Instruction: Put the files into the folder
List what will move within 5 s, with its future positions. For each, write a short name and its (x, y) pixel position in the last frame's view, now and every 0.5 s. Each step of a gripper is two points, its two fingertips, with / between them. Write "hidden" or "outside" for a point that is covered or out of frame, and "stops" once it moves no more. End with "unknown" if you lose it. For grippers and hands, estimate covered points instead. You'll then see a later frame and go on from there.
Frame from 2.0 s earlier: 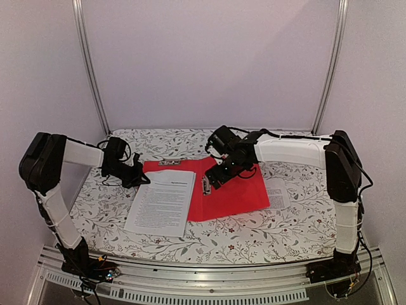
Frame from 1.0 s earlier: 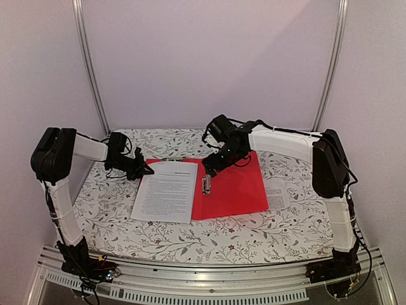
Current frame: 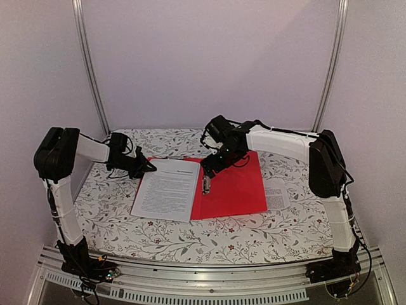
left gripper: (157, 168)/(156, 170) (157, 166)/(156, 168) (156, 166)/(155, 168) (155, 166)/(154, 168) (152, 167)/(152, 169) (151, 167)/(150, 169) (151, 168)/(150, 170) (151, 168)/(150, 170) (151, 164)/(145, 171) (148, 156)/(140, 167) (141, 144)/(128, 157)
right gripper: (206, 173)/(211, 178) (205, 173)/(211, 178) (205, 173)/(211, 178) (205, 173)/(211, 178) (205, 173)/(211, 178) (205, 173)/(211, 179) (205, 173)/(211, 179) (205, 173)/(211, 179) (204, 174)/(210, 179) (201, 176)/(208, 179) (178, 186)/(188, 189)

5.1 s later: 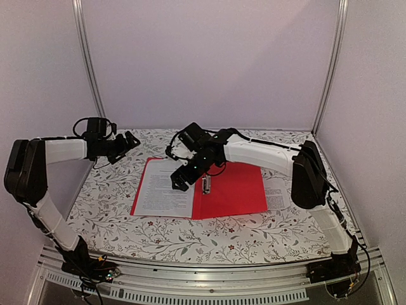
stack of printed white papers: (167, 187) (167, 187) (167, 187) (166, 186) (166, 186) (166, 187) (167, 187) (167, 187) (170, 188) (182, 197) (190, 205)
open red folder: (200, 186) (200, 186) (200, 188) (199, 188) (199, 188) (199, 187) (199, 186) (200, 188) (203, 191) (215, 199) (223, 205)
left gripper: (140, 142)/(126, 155) (153, 147)/(138, 158) (157, 144)/(143, 155) (158, 148)/(143, 159) (155, 159)/(140, 170) (152, 166)/(137, 176) (150, 163)/(135, 175) (151, 163)/(135, 174) (151, 162)/(135, 174) (152, 161)/(137, 172) (161, 158)/(146, 168)
right gripper: (174, 187)/(185, 191) (188, 172)/(195, 175) (205, 173)/(210, 175) (213, 180)/(218, 181) (220, 186)/(226, 187) (217, 182)/(224, 184) (200, 173)/(208, 176) (196, 182)/(203, 185) (204, 186)/(210, 189) (216, 193)/(222, 197) (223, 200)/(231, 204)

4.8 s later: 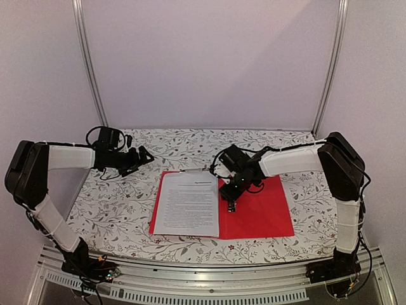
left gripper: (154, 159)/(138, 170) (170, 158)/(155, 165) (188, 178)/(174, 183) (194, 194)/(180, 198) (195, 198)/(180, 202) stops
right gripper: (223, 199)/(230, 203) (223, 202)/(232, 206) (212, 179)/(222, 185) (206, 163)/(213, 168) (200, 167)/(208, 169) (196, 170)/(206, 171) (196, 171)/(207, 172) (194, 170)/(205, 171) (191, 168)/(203, 170) (187, 167)/(199, 169) (188, 171)/(200, 173)

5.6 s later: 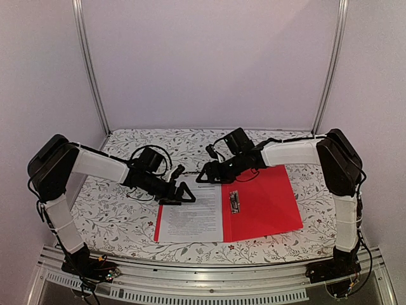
left gripper: (195, 201)/(181, 204) (195, 201)/(181, 204) (195, 201)/(181, 204) (195, 201)/(181, 204) (195, 197)/(180, 200) (194, 179)/(181, 183) (190, 152)/(181, 156) (197, 155)/(191, 158) (201, 159)/(198, 161) (202, 161)/(199, 163) (199, 163)/(196, 165)
right gripper: (196, 181)/(210, 182) (195, 193)/(210, 194) (196, 195)/(211, 196) stops

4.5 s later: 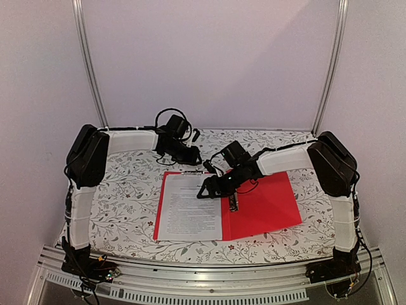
left gripper: (202, 161)/(199, 163) (199, 163)/(196, 165) (195, 165)/(193, 167) (195, 162)/(193, 164) (196, 158)/(193, 160) (196, 158)/(193, 160) (195, 162)/(193, 163) (193, 163)/(191, 165) (191, 165)/(189, 166) stops
right gripper: (197, 197)/(211, 198) (197, 197)/(211, 198) (197, 197)/(211, 198) (197, 197)/(211, 198) (197, 197)/(211, 198) (197, 197)/(211, 198) (197, 197)/(211, 198) (197, 197)/(211, 198) (197, 197)/(211, 198) (196, 194)/(210, 194) (193, 186)/(208, 187)

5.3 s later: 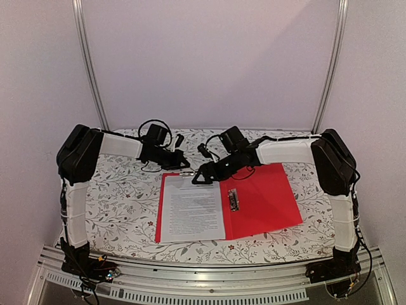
stack of printed white papers: (192, 208) (193, 212) (193, 217) (193, 218) (193, 218) (193, 218) (192, 218) stops
open red folder: (226, 203) (228, 209) (229, 217) (230, 218) (230, 218) (230, 218) (228, 220) stops
left gripper: (190, 166)/(188, 168) (193, 169)/(191, 171) (197, 173)/(195, 175) (198, 174)/(196, 176) (199, 174)/(196, 176) (199, 174)/(196, 176) (199, 174)/(196, 176) (199, 174)/(196, 176) (198, 175)/(195, 177) (197, 178)/(194, 180) (195, 180)/(193, 182)
right gripper: (192, 182)/(207, 184) (196, 180)/(210, 181) (203, 181)/(215, 182) (204, 183)/(214, 183) stops

